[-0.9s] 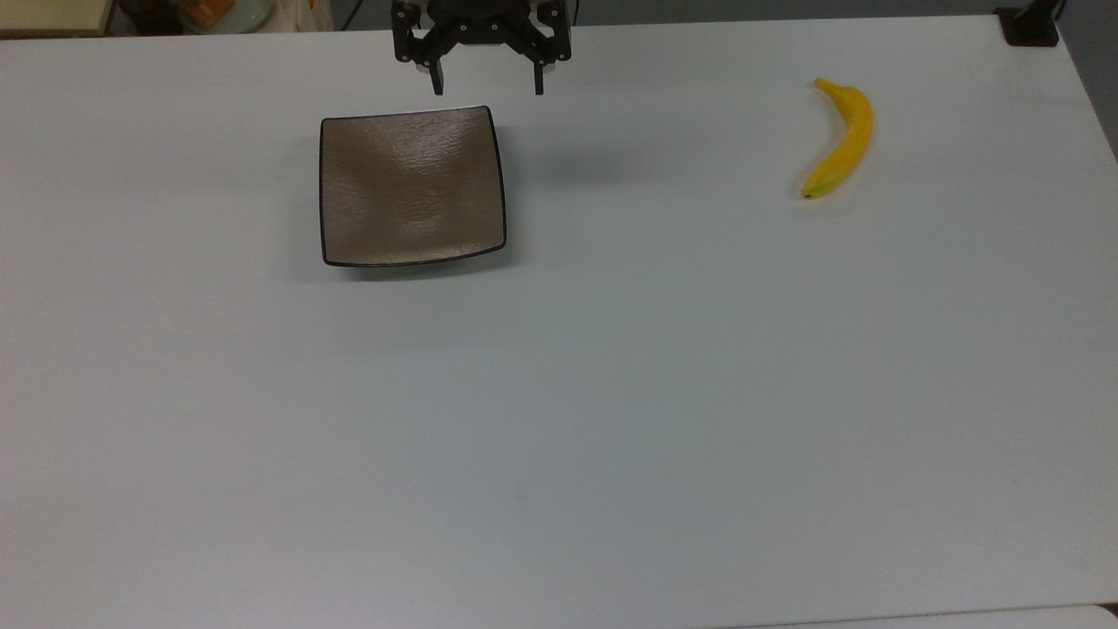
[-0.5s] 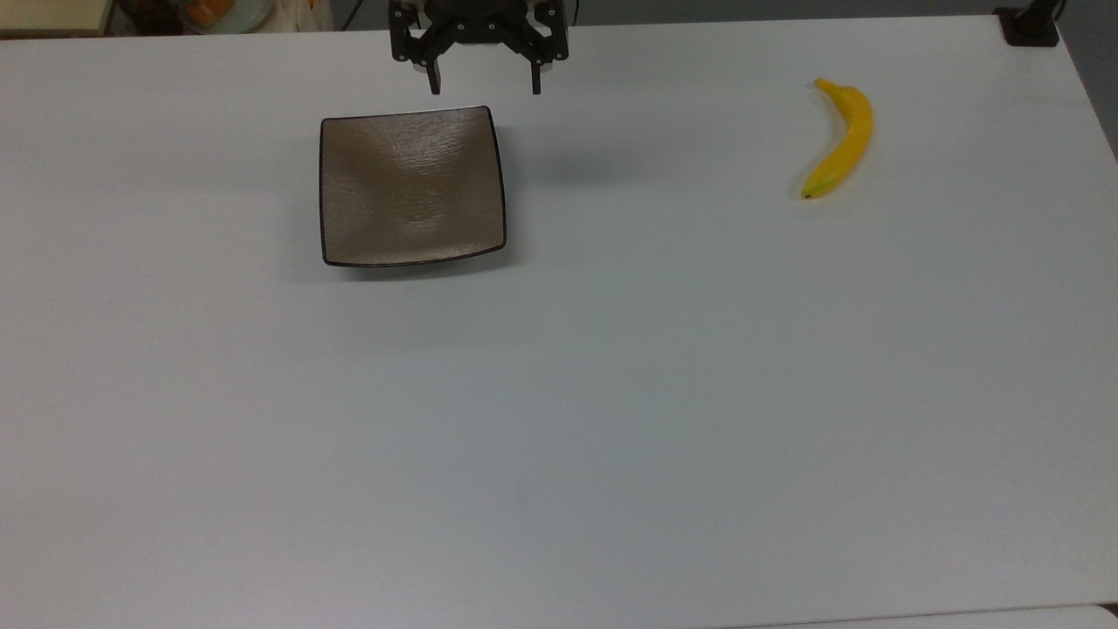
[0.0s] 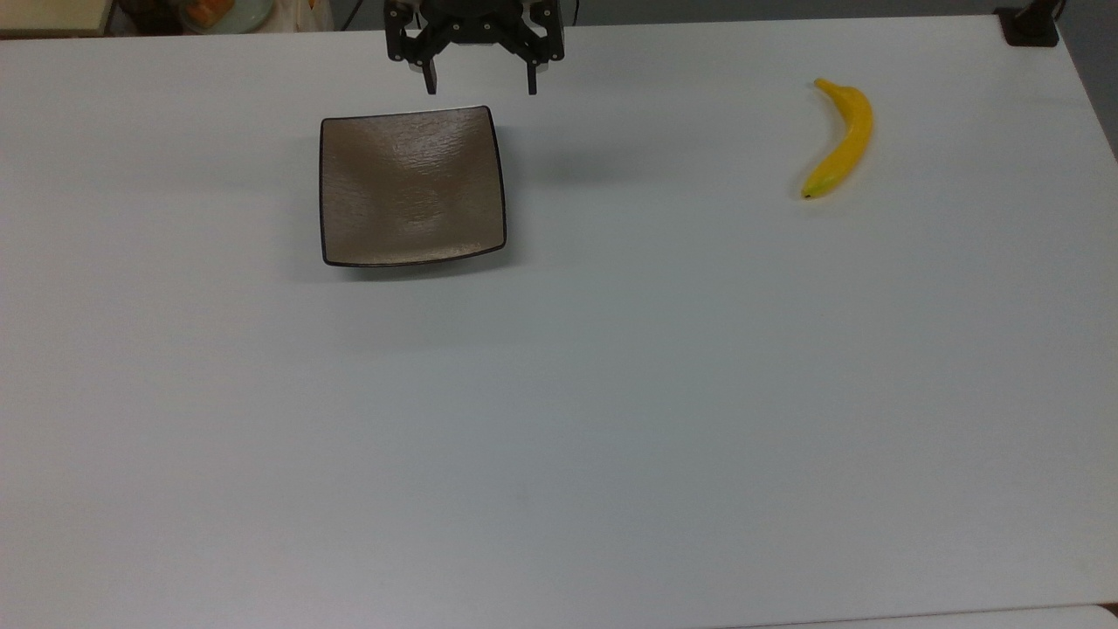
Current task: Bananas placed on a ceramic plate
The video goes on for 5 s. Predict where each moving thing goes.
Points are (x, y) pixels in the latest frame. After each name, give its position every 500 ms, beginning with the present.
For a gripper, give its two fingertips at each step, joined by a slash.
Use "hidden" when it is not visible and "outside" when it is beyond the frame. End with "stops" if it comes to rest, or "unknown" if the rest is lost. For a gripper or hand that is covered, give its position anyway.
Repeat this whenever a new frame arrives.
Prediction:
yellow banana: (851, 140) (851, 140) (851, 140) (851, 140) (851, 140) (851, 140) (851, 140) (849, 146) (833, 139) (780, 119) (668, 121)
gripper: (438, 87)/(529, 87) (445, 98)/(534, 97) (501, 96)/(588, 99) (629, 80)/(713, 88) (757, 109)/(838, 114) (820, 129)/(895, 128) (825, 135)/(896, 133) (838, 147)/(878, 146) (837, 146)/(858, 145) (783, 119)/(805, 115) (660, 120)/(681, 115)

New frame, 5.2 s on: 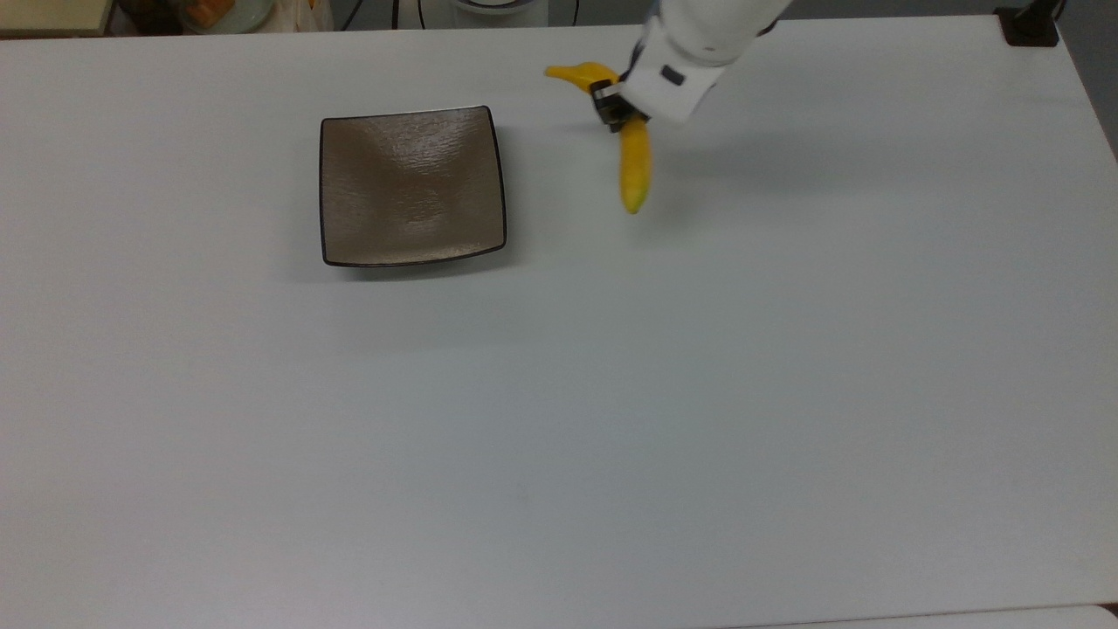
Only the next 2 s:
yellow banana: (624, 124) (491, 136) (429, 157) (427, 177) (424, 177)
gripper: (615, 126)/(637, 121) (484, 137)/(508, 135) (398, 136)/(451, 133) (384, 136)/(464, 145) (417, 140)/(505, 157)

